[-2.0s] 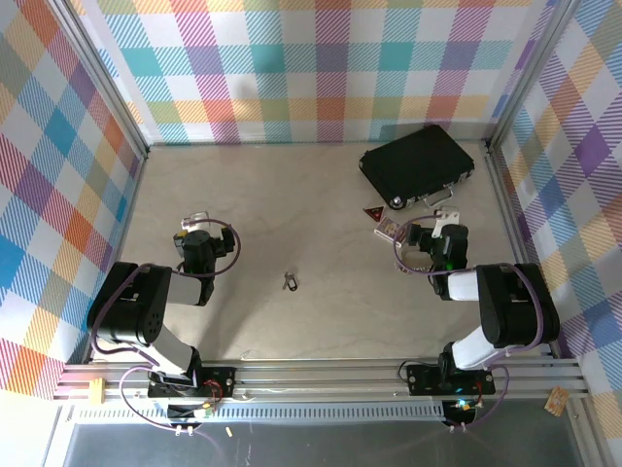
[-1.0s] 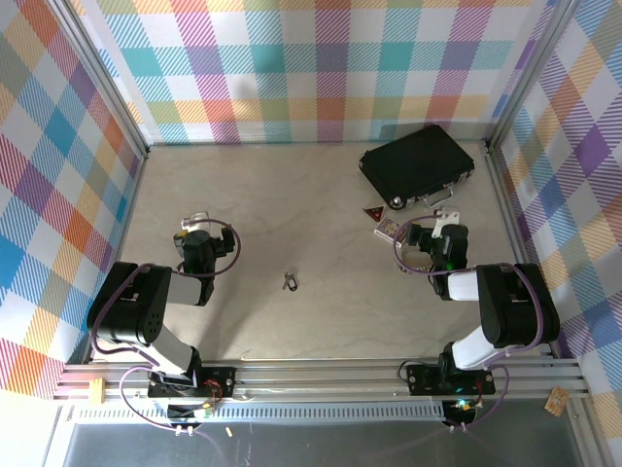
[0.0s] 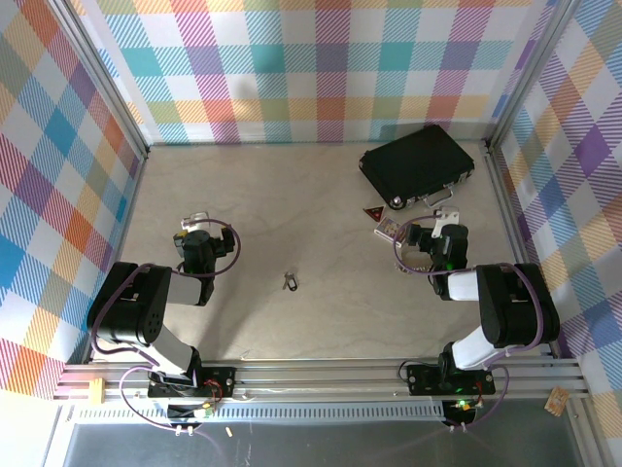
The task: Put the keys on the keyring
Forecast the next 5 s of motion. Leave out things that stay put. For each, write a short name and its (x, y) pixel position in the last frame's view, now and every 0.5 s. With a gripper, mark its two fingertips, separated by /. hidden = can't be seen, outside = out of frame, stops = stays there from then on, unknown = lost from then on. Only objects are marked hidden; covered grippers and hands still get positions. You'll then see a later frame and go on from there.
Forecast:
robot's left gripper: (188, 232)/(221, 226) (188, 232)/(221, 226) (188, 232)/(221, 226) (188, 232)/(221, 226) (189, 228)/(222, 223) (208, 211)/(240, 202) (285, 244)/(312, 248) (307, 265)/(329, 271) (303, 266)/(324, 273) (299, 264)/(321, 272) (296, 258)/(319, 267)
robot's right gripper: (416, 222)/(449, 225) (416, 222)/(449, 225) (416, 222)/(449, 225) (416, 222)/(449, 225) (416, 211)/(449, 211) (422, 215)/(454, 226) (401, 250)/(433, 260) (392, 260)/(417, 265) (387, 258)/(407, 259) (385, 260)/(404, 260) (383, 263)/(402, 264)

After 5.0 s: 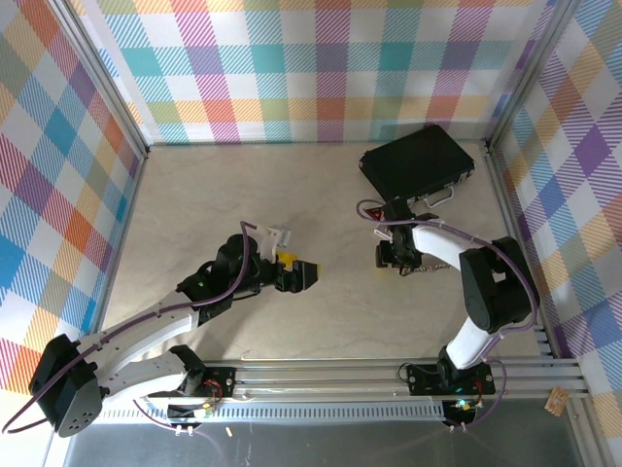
large metal keyring with clips: (424, 258) (412, 263) (397, 270) stops
robot's left gripper: (296, 258)/(319, 267) (290, 254)/(314, 262) (281, 256)/(307, 264) (286, 262)/(309, 268) (335, 280)/(352, 283) (358, 281)/(369, 282) (366, 278)/(375, 277) (368, 278)/(374, 278) stops
robot's right gripper: (383, 263)/(402, 263) (371, 269)/(390, 269) (352, 278)/(371, 278) (359, 250)/(391, 254) (398, 250)/(428, 263) (404, 251)/(433, 264) stops

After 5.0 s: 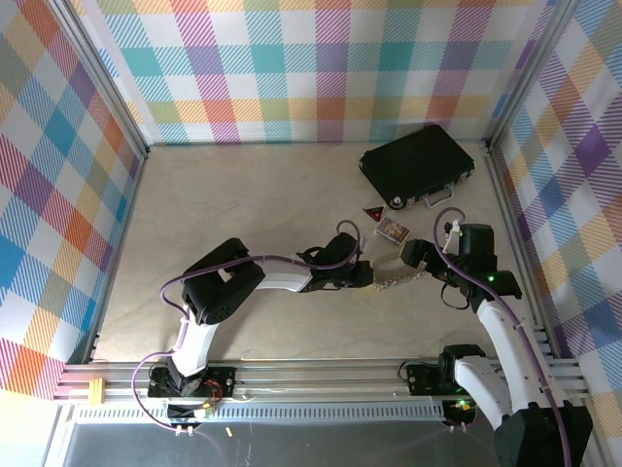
large metal keyring with clips: (398, 271) (390, 270) (373, 271) (356, 272) (342, 274) (341, 275) (333, 280) (334, 290) (336, 297) stops
robot's left gripper: (372, 278)/(372, 278) (371, 263)/(372, 264) (350, 253)/(350, 254) (334, 252)/(334, 252) (332, 257)/(333, 257) (334, 259)/(334, 259) (330, 256)/(330, 257) (330, 266)/(330, 266) (331, 274)/(331, 275) stops
robot's right gripper: (407, 251)/(436, 263) (399, 252)/(425, 262) (393, 247)/(406, 243) (382, 266)/(389, 254) (350, 290)/(359, 271) (330, 294)/(340, 274) (330, 292)/(337, 276) (349, 283)/(355, 266) (343, 291)/(344, 279) (344, 286)/(344, 276) (338, 282)/(339, 277)

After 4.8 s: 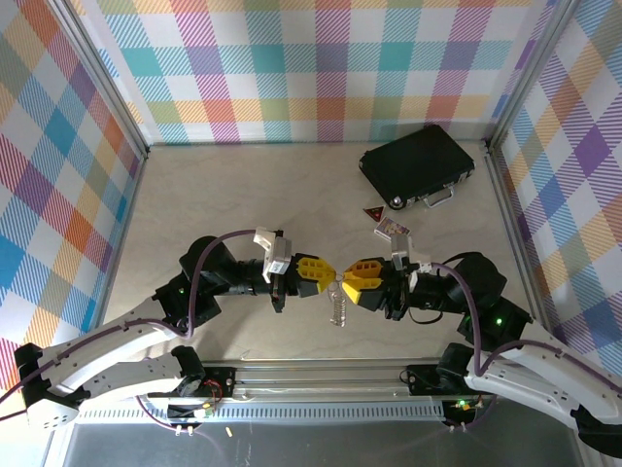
robot's left gripper: (335, 275)/(335, 275) (335, 275)/(335, 275) (335, 275)/(335, 275) (335, 276)/(335, 276) (335, 278)/(335, 278) (329, 270)/(330, 282) (315, 275)/(317, 288) (319, 275)/(321, 287) (319, 281)/(320, 294) (327, 274)/(328, 286) (330, 278)/(331, 282)

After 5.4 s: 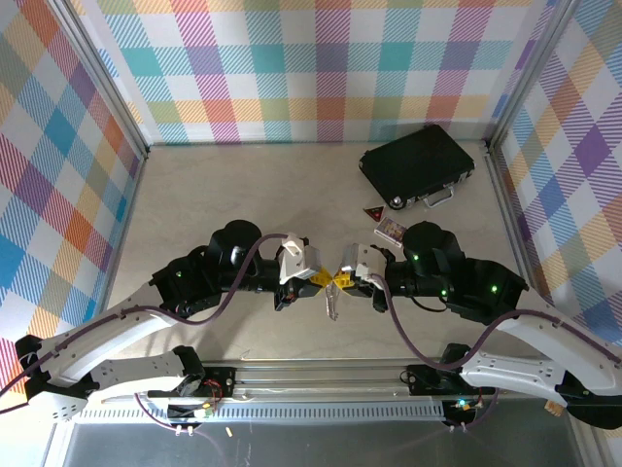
large metal keyring with clips: (332, 295) (331, 295) (330, 296) (329, 298) (328, 301) (327, 303) (328, 304) (326, 303) (318, 300) (310, 297) (300, 290)
robot's left gripper: (330, 281)/(331, 281) (330, 281)/(330, 282) (330, 281)/(330, 281) (329, 282)/(329, 282) (323, 282)/(323, 291) (326, 283)/(326, 291) (328, 284)/(328, 291) (329, 285)/(329, 289) (326, 285)/(326, 286) (312, 279)/(312, 279) (294, 274)/(294, 274)
robot's right gripper: (335, 281)/(336, 280) (343, 286)/(348, 261) (334, 286)/(335, 272) (332, 281)/(332, 280) (334, 287)/(334, 286) (332, 290)/(332, 289) (332, 291)/(332, 290) (332, 290)/(332, 289) (330, 296)/(330, 283) (335, 286)/(344, 255) (324, 249)/(349, 230)

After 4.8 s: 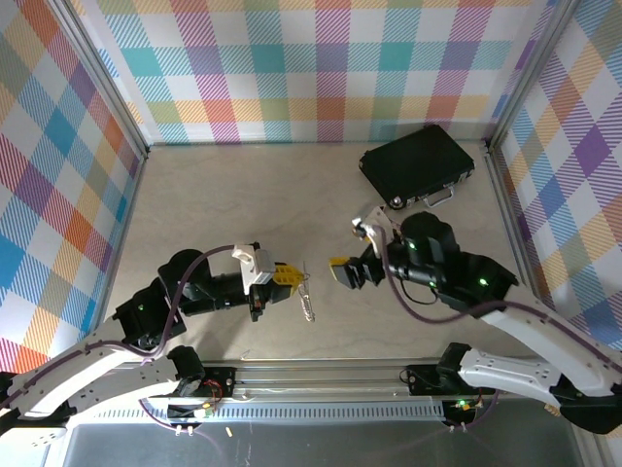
large metal keyring with clips: (305, 295) (291, 281) (282, 271) (293, 283) (293, 286) (289, 284) (284, 283) (288, 285) (294, 286) (289, 285) (274, 288)
robot's left gripper: (302, 277)/(302, 277) (287, 265)/(287, 266) (274, 255)/(274, 255) (276, 259)/(277, 259) (279, 262)/(279, 263) (280, 264)/(280, 265) (282, 264)/(282, 264) (282, 263)/(282, 263) (282, 263)/(282, 263) (279, 263)/(279, 263) (266, 267)/(266, 267)
robot's right gripper: (332, 259)/(353, 233) (308, 250)/(331, 238) (279, 262)/(297, 253) (279, 272)/(290, 263) (283, 276)/(292, 267) (285, 277)/(292, 266) (282, 277)/(288, 268) stops

